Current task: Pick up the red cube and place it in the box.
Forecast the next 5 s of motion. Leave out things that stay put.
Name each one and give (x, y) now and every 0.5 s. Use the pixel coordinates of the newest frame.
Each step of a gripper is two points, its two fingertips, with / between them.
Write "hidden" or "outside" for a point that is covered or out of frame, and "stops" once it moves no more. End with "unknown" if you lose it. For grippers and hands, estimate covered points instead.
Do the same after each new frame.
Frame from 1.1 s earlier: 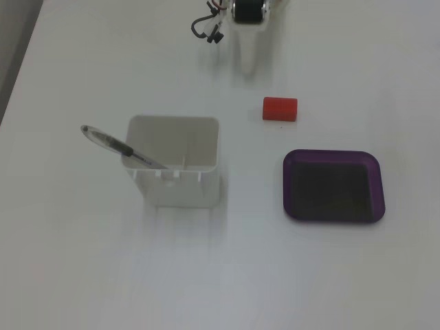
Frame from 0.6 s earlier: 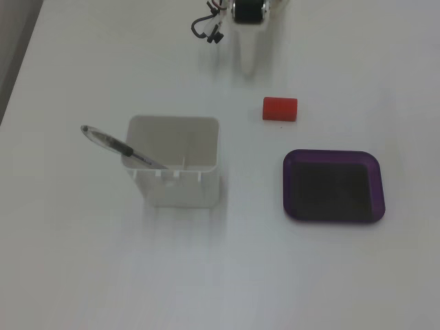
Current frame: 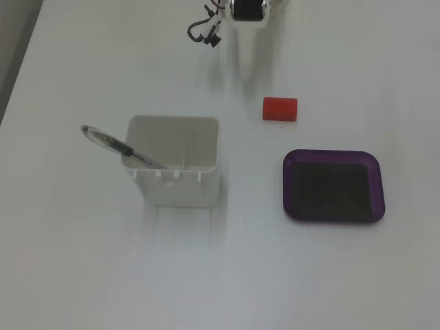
red block: (280, 109) (280, 109) (280, 109) (280, 109) (280, 109) (281, 108) (377, 72) (376, 149) (347, 160) (336, 163) (332, 166)
gripper: (244, 75)/(244, 76) (245, 53)/(244, 57) (284, 85)/(285, 103) (283, 100)/(283, 117) (282, 107)/(282, 121) (284, 110)/(284, 114) (373, 83)/(378, 85) (379, 149)/(383, 152) (343, 161)/(344, 166) (340, 161)/(341, 166) (332, 163)/(334, 168)

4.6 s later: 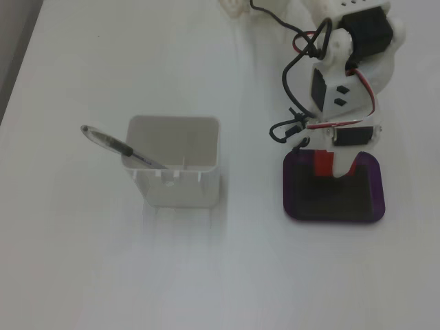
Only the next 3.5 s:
red block: (335, 163) (331, 167) (331, 173) stops
gripper: (337, 162)/(339, 167) (332, 163)/(333, 169) (317, 170)/(320, 184) (321, 146)/(326, 163) (293, 75)/(297, 87) (253, 65)/(253, 73) (251, 67)/(251, 73) (251, 72)/(252, 76)

